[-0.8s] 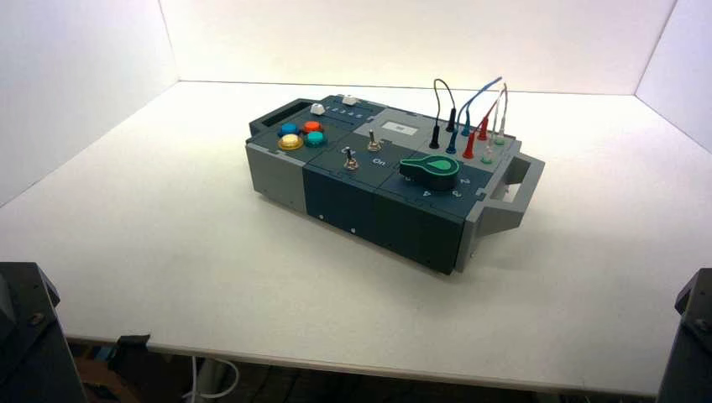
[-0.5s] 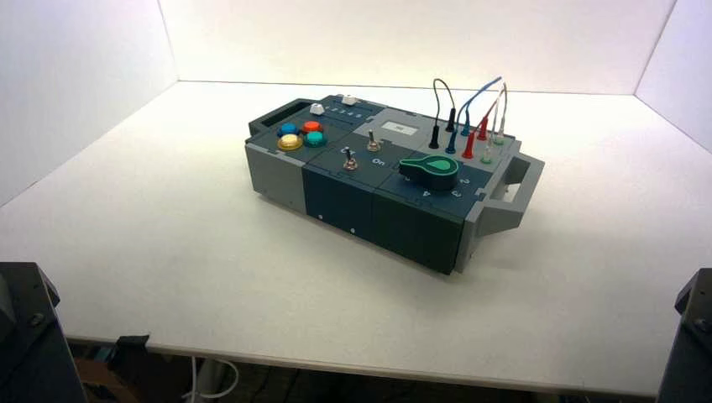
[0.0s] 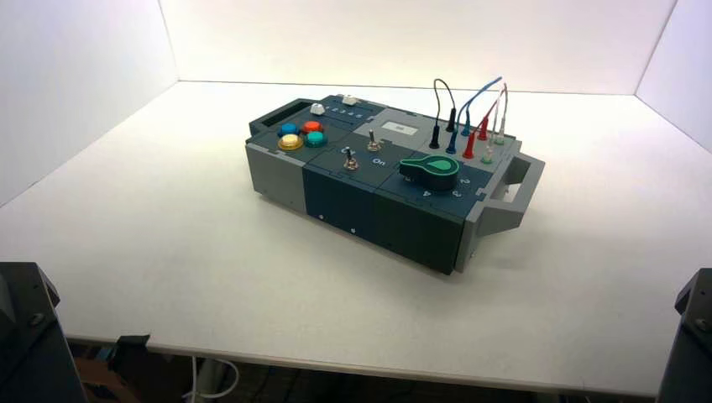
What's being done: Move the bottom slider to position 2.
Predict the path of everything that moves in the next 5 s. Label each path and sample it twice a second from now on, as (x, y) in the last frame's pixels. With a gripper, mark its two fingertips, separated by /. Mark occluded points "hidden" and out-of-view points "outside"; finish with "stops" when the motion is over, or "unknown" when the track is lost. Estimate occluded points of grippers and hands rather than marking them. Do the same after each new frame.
robot's left gripper: outside outside outside (294, 43)/(294, 43) (300, 86)/(300, 86) (313, 90)/(313, 90) (313, 93)/(313, 93) (312, 103)/(312, 103) (316, 99)/(316, 99) (319, 103)/(319, 103) (321, 105)/(321, 105)

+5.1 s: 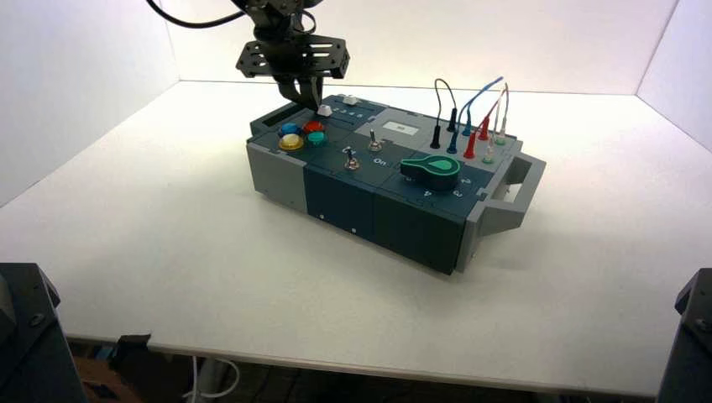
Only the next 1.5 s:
robot's left gripper: (321, 105)/(321, 105) (314, 94)/(314, 94) (289, 53)/(289, 53) outside

